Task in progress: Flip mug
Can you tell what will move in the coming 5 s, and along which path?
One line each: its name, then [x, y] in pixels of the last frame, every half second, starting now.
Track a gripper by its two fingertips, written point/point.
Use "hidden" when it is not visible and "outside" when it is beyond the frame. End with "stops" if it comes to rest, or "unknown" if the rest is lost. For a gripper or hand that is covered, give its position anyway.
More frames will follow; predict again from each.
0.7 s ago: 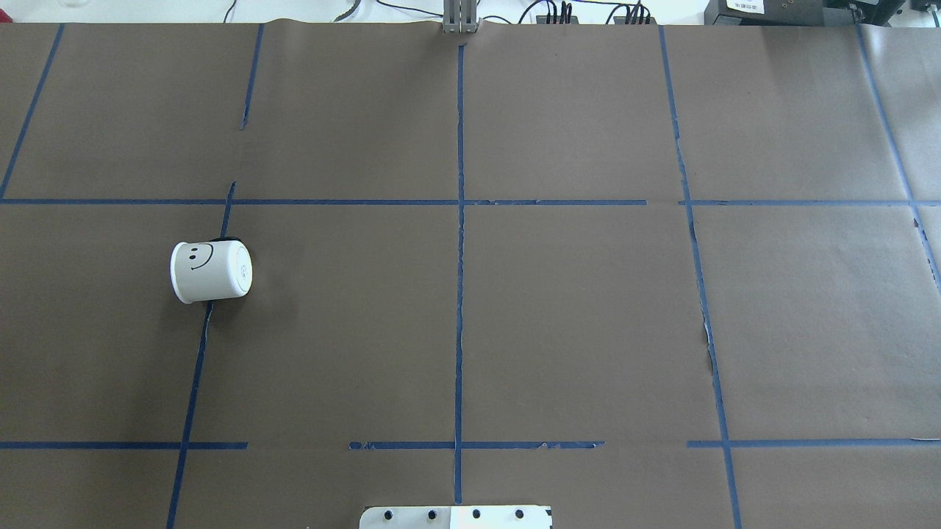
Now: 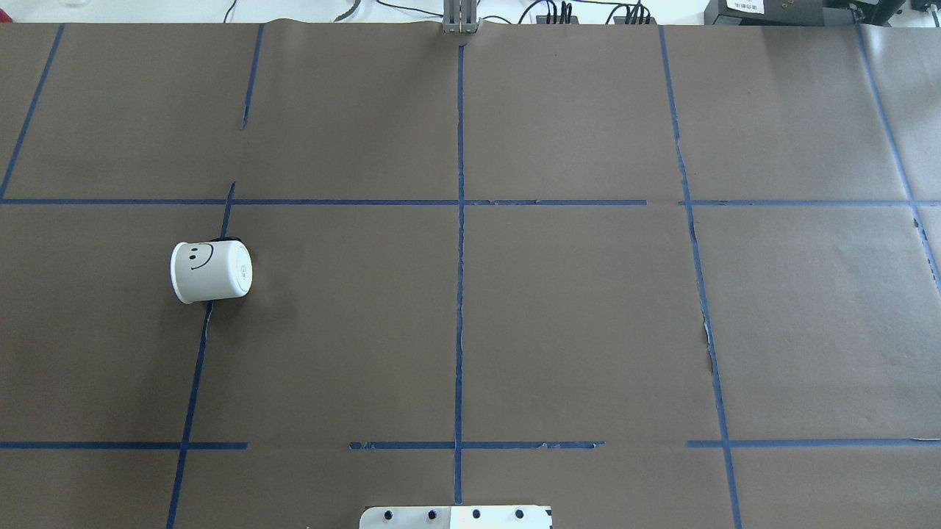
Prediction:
white smiley mug: [212, 270] [212, 270] [212, 270] [212, 270] [212, 270] [212, 270] [213, 270] [224, 267] [259, 254] [307, 244] [362, 238]
black robot gripper: outside outside outside [125, 192]/[85, 211] [131, 207]/[108, 231] [139, 223]/[131, 250] [171, 240]/[168, 262] [215, 249]/[212, 259] [249, 235]/[246, 245] [307, 222]/[302, 232] [377, 212]/[368, 222]

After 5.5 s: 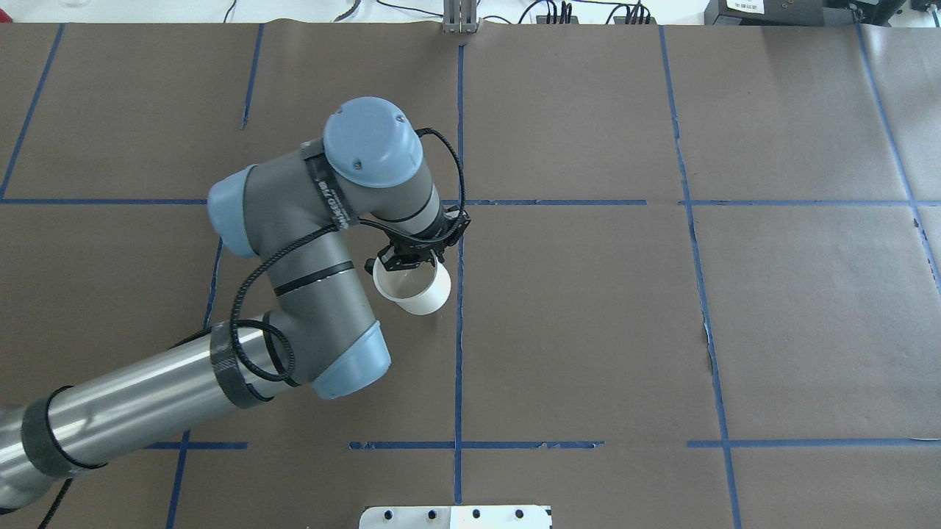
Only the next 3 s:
white smiley mug: [413, 282] [436, 291] [451, 295] stops
black robot gripper: [437, 260]/[431, 269] [455, 264]/[445, 275] [463, 261]/[448, 276] [412, 214]/[400, 230] outside outside outside

